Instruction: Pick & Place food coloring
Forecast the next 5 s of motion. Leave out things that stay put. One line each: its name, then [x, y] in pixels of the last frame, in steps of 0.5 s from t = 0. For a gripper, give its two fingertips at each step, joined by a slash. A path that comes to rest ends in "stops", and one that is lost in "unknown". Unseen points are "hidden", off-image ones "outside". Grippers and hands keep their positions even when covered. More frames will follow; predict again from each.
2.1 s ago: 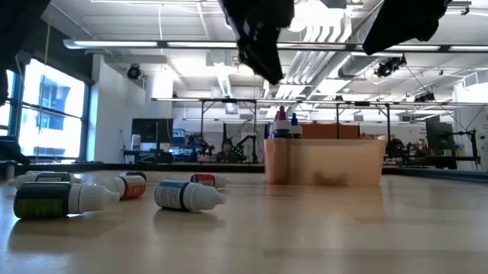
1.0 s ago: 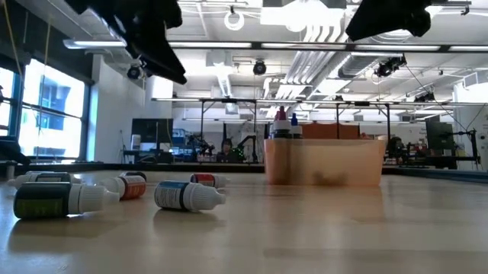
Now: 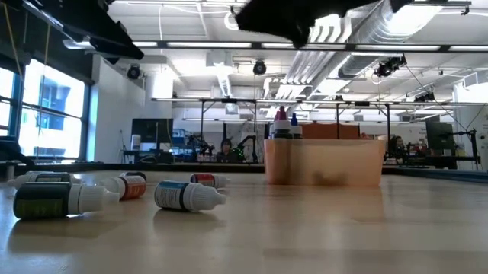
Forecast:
red-label food coloring bottle: [209, 181] [209, 181] [209, 181] [209, 181] [209, 180] [261, 167] [312, 154] [343, 155] [334, 178] stops
robot's left gripper: [144, 55]/[133, 42] [146, 53]/[138, 42] [142, 58]/[133, 48] [142, 58]/[133, 48] [142, 58]/[133, 48] [142, 58]/[133, 47] [138, 58]/[127, 45] [113, 107]/[107, 99] [81, 149]/[71, 144] [95, 138]/[87, 133] [97, 137]/[89, 131]
robot's right gripper: [233, 20]/[235, 26] [180, 83]/[187, 86] [185, 149]/[188, 147] [214, 186]/[214, 181] [203, 183]/[204, 181] [241, 99]/[242, 99] [333, 128]/[334, 126] [327, 137]/[330, 133] [226, 59]/[232, 75] [163, 115]/[180, 127] [174, 190]/[193, 187]

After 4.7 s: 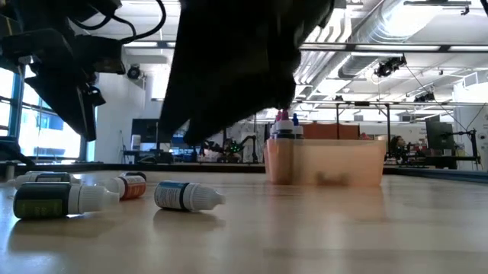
blue-label food coloring bottle: [189, 196] [194, 196] [190, 193] [281, 154] [356, 136] [353, 158] hidden hidden hidden hidden hidden
robot's left gripper: [95, 138]/[86, 132] [98, 136]/[90, 130] [96, 135]/[87, 128] [97, 135]/[88, 128] [100, 134]/[91, 126] [83, 133]/[71, 121] [76, 137]/[63, 125] [55, 182]/[35, 181] [64, 177]/[45, 177] [149, 139]/[132, 142] [145, 183]/[130, 190]
robot's right gripper: [165, 135]/[184, 143] [190, 206]/[206, 199] [195, 224]/[200, 221] [301, 93]/[302, 93] [361, 137]/[363, 134] [355, 148]/[358, 143] [324, 115]/[330, 117] [331, 114]/[338, 118] [291, 107]/[297, 111] [270, 126]/[277, 128] [303, 126]/[308, 126]

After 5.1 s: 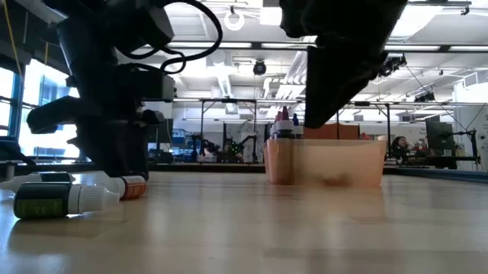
black food coloring bottle: [132, 179] [132, 179] [184, 132] [280, 89] [341, 88] [339, 133] [336, 174] [340, 178] stops
green-label food coloring bottle: [65, 200] [65, 200] [65, 200] [65, 200] [65, 200] [65, 200] [65, 200] [65, 200] [65, 200] [80, 200] [118, 200]
robot's left gripper: [146, 184]/[131, 191] [151, 184]/[142, 189] [181, 169]/[178, 170] [317, 14]/[319, 10] [352, 87]/[357, 85] [347, 114]/[351, 113] [327, 100]/[334, 97] [225, 36]/[225, 28] [144, 79]/[141, 71] [139, 69]/[135, 60] [139, 69]/[135, 59]
robot's right gripper: [310, 127]/[314, 126] [379, 99]/[384, 93] [400, 96]/[404, 89] [442, 98]/[445, 90] outside outside outside [341, 69]/[342, 69] [194, 12]/[198, 30] [87, 81]/[99, 90] [16, 176]/[40, 175]

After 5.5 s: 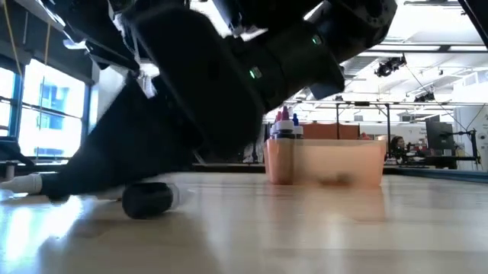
orange-label food coloring bottle: [118, 188] [118, 188] [118, 188] [118, 188] [118, 188] [118, 188] [118, 188] [121, 188] [127, 188] [149, 179] [236, 134]
green-label food coloring bottle: [156, 199] [145, 201] [140, 202] stops
robot's left gripper: [139, 67]/[135, 57] [138, 67]/[133, 57] [137, 68]/[131, 59] [136, 70]/[131, 61] [136, 70]/[130, 61] [136, 71]/[130, 62] [134, 72]/[129, 63] [129, 75]/[122, 67] [128, 77]/[121, 68] [128, 77]/[121, 68] [131, 74]/[124, 65]
robot's right gripper: [44, 184]/[63, 181] [134, 143]/[136, 144] [152, 186]/[150, 178] [124, 141]/[127, 136] [129, 133]/[127, 129] [116, 109]/[116, 107] [80, 109]/[83, 108] [96, 161]/[95, 156] [111, 214]/[110, 206] [111, 184]/[111, 182] [222, 80]/[221, 81]

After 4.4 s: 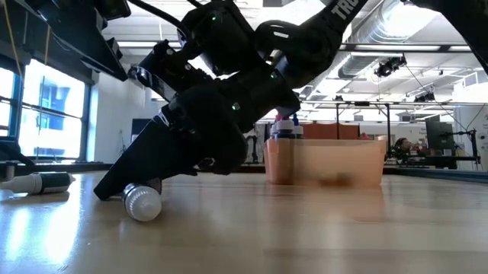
orange-label food coloring bottle: [131, 188] [219, 143] [307, 97] [328, 124] hidden hidden hidden hidden hidden hidden hidden
robot's left gripper: [127, 77]/[120, 69] [131, 74]/[124, 65] [130, 75]/[124, 66] [125, 76]/[119, 65] [114, 110]/[112, 102] [63, 140]/[62, 132] outside outside outside outside [143, 50]/[145, 45]
robot's right gripper: [109, 204]/[110, 201] [188, 74]/[188, 75] [300, 99]/[299, 98] [314, 140]/[314, 138] [304, 129]/[305, 126] [291, 60]/[296, 60] [292, 54]/[296, 54] [291, 54]/[295, 54] [287, 48]/[292, 49] [282, 35]/[287, 38] [326, 13]/[332, 13]

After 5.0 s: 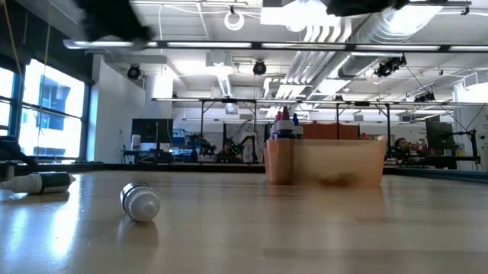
green-label food coloring bottle: [140, 202] [140, 202] [140, 202] [140, 202] [140, 202] [140, 202] [140, 202] [140, 202] [126, 202] [123, 202] [142, 201]
dark white-capped food coloring bottle: [142, 40] [280, 34] [337, 90] [332, 120] [351, 179] stops
robot's left gripper: [143, 50]/[145, 45] [292, 33]/[293, 25] [340, 102]/[344, 98] [332, 125]/[338, 124] [300, 75]/[307, 69] [208, 30]/[208, 21] [152, 86]/[153, 77] [147, 89]/[145, 83] [131, 80]/[125, 72] [126, 78]/[118, 68] [125, 78]/[117, 69]
robot's right gripper: [326, 13]/[332, 13] [362, 54]/[366, 55] [384, 94]/[383, 98] [384, 92]/[383, 96] [374, 76]/[373, 81] [325, 24]/[323, 31] [208, 74]/[212, 83] [123, 95]/[144, 107] [151, 183]/[178, 186] [115, 140]/[145, 151] [135, 203]/[163, 205]

